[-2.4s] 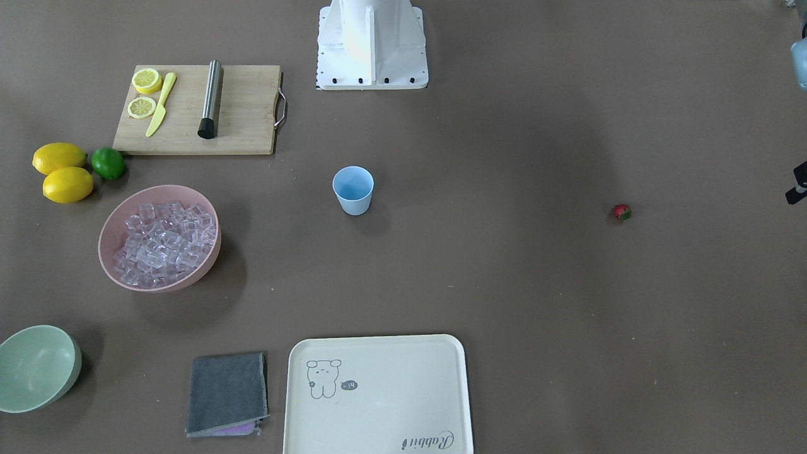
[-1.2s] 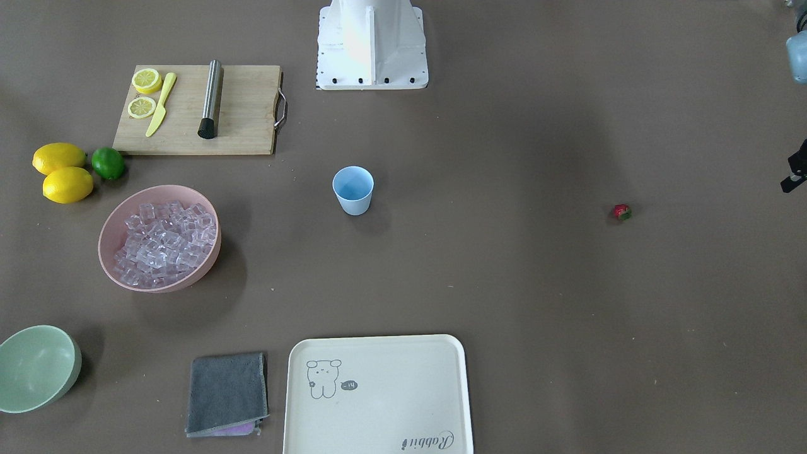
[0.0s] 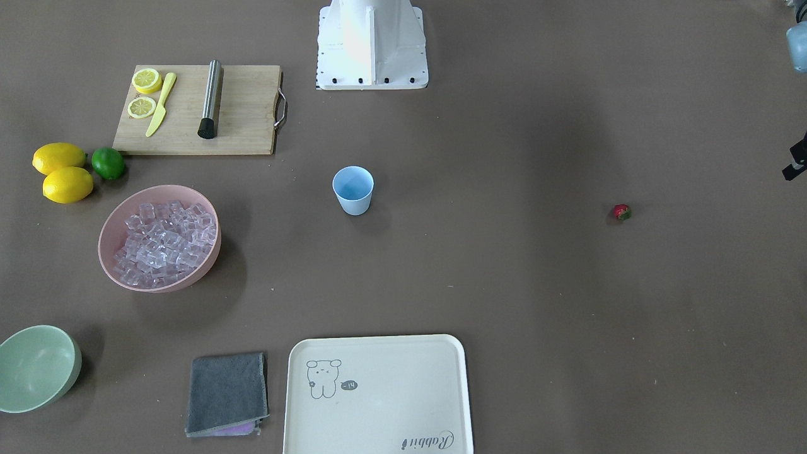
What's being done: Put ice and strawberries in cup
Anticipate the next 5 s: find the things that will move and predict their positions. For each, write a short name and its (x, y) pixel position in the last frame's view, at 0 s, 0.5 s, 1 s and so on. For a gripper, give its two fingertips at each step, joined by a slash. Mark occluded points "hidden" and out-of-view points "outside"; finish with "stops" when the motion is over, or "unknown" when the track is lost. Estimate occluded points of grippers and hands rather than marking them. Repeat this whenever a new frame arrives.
robot's left gripper: outside/(788, 178) outside/(790, 172) outside/(790, 170) outside/(790, 170) outside/(790, 170) outside/(790, 171) outside/(790, 171) outside/(790, 169) outside/(794, 168) outside/(792, 162) outside/(791, 160)
robot's right gripper: outside outside (68, 254)/(14, 262) (134, 257)/(83, 262) (164, 253)/(121, 255) (170, 252)/(130, 253) (168, 254)/(128, 254) (167, 255)/(130, 252) (167, 256)/(130, 251) (169, 255)/(136, 251) (164, 255)/(149, 254)

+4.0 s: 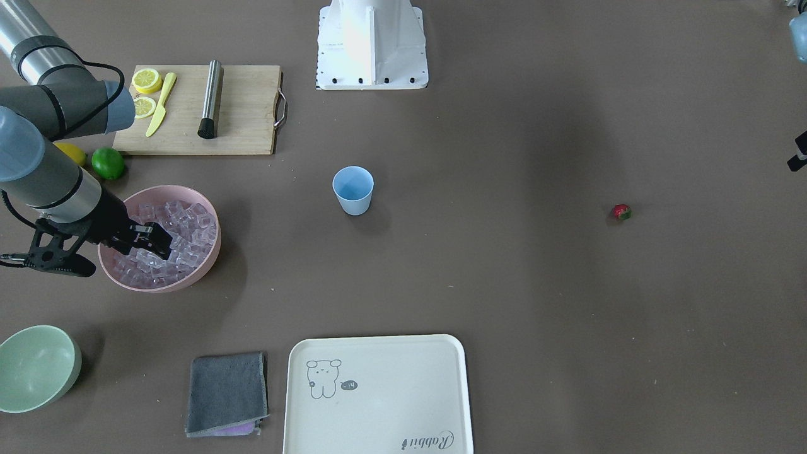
clear ice cube: (160, 257) (156, 257) (153, 257) (166, 251) (217, 231) (269, 212) (318, 186) (343, 176) (347, 182) (352, 192) (354, 199)
robot's left gripper: outside/(794, 168) outside/(792, 162) outside/(791, 160) outside/(791, 160) outside/(791, 161) outside/(791, 161) outside/(790, 158) outside/(793, 153) outside/(793, 152) outside/(790, 151) outside/(797, 147)
robot's right gripper: (167, 256)/(130, 251) (169, 255)/(136, 251) (164, 255)/(149, 254) (154, 254)/(139, 252) (193, 236)/(178, 235) (295, 206)/(279, 205) (343, 180)/(328, 180) (353, 172)/(339, 173) (363, 175)/(330, 175) (337, 193)/(295, 192) (251, 232)/(206, 236)

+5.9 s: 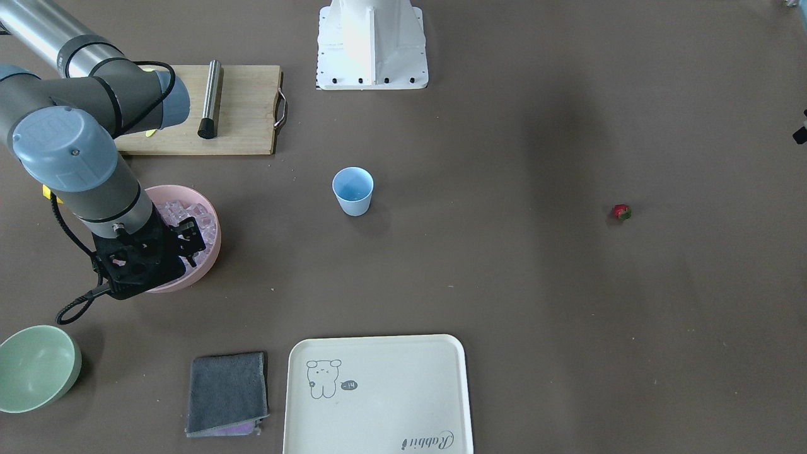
clear ice cube: hidden hidden hidden hidden hidden hidden hidden (188, 238) (285, 196) (328, 183) (341, 184)
robot's right gripper: (191, 264)/(147, 281) (186, 264)/(145, 280) (182, 262)/(142, 278) (180, 263)/(142, 278) (176, 264)/(142, 276) (170, 265)/(153, 272) (168, 262)/(154, 268) (183, 232)/(168, 237) (295, 190)/(281, 192) (349, 175)/(336, 176) (357, 173)/(345, 173)

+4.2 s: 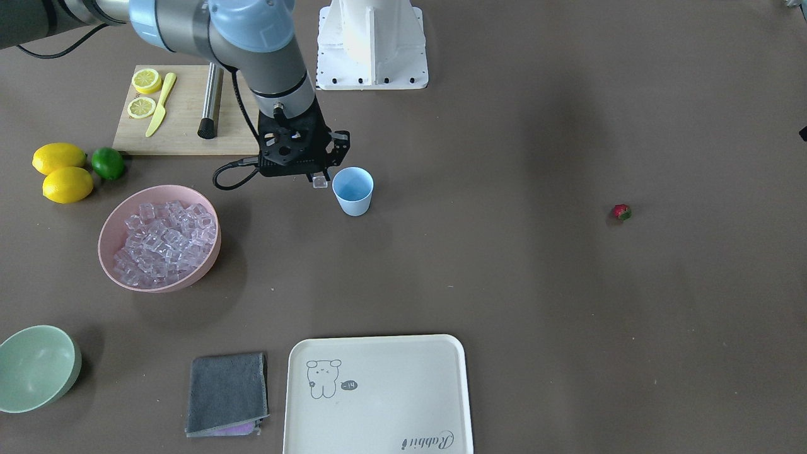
clear ice cube: (319, 182) (333, 183) (346, 185) (354, 188) stops
robot's right gripper: (324, 181)/(310, 182) (353, 174)/(341, 175) (357, 174)/(345, 174) (368, 173)/(334, 175) (328, 192)/(293, 191) (223, 219)/(186, 213) (168, 229)/(132, 219) (180, 230)/(145, 221) (177, 230)/(145, 222) (173, 232)/(148, 226) (169, 234)/(144, 228)

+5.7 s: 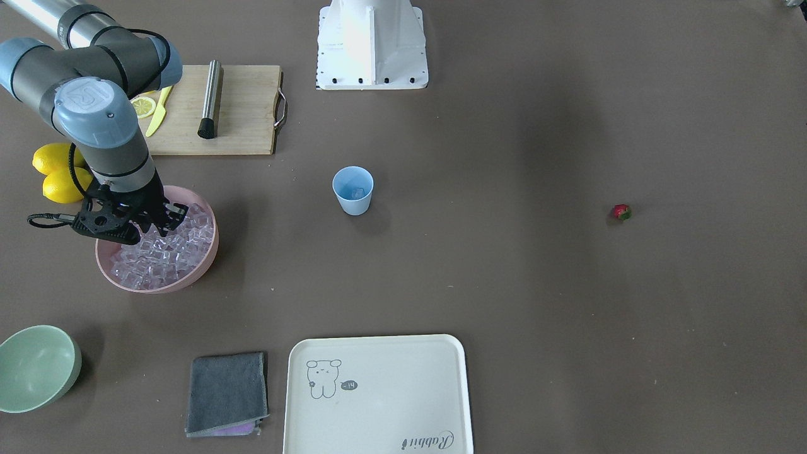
clear ice cube: (154, 233) (150, 234) (173, 225) (240, 202) (327, 171) (340, 180) (350, 190) stops
robot's left gripper: outside outside outside outside outside outside outside outside/(780, 154) (724, 181)/(686, 184) (655, 207)/(620, 213) (643, 218)/(613, 223)
robot's right gripper: (164, 234)/(148, 230) (161, 234)/(147, 231) (167, 227)/(153, 225) (260, 201)/(247, 199) (341, 172)/(328, 170) (355, 183)/(343, 181) (364, 183)/(337, 180) (320, 193)/(271, 191) (245, 207)/(190, 208) (203, 217)/(145, 220) (196, 222)/(138, 224)

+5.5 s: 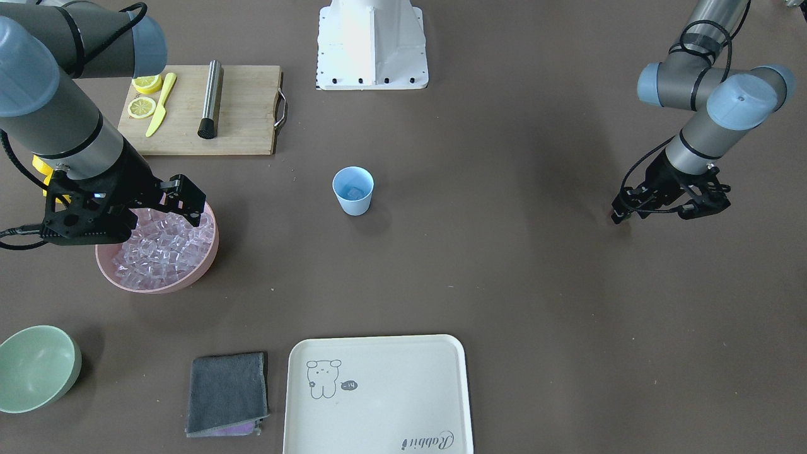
red strawberry: hidden hidden hidden (604, 207) (550, 189) (497, 171) (433, 158) (368, 146) (363, 162) (358, 178) (354, 189)
robot's left gripper: (641, 215)/(616, 220) (637, 207)/(614, 211) (628, 207)/(613, 210) (623, 206)/(612, 209) (587, 194)/(577, 197) (487, 162)/(475, 166) (405, 132)/(392, 136) (372, 143)/(358, 146) (360, 161)/(347, 164) (362, 169)/(342, 174) (420, 175)/(375, 182)
robot's right gripper: (196, 222)/(138, 225) (197, 221)/(139, 224) (197, 221)/(139, 223) (197, 221)/(139, 223) (195, 222)/(137, 224) (177, 225)/(118, 227) (111, 232)/(48, 236) (47, 224)/outside (31, 219)/outside (27, 213)/outside (14, 207)/outside

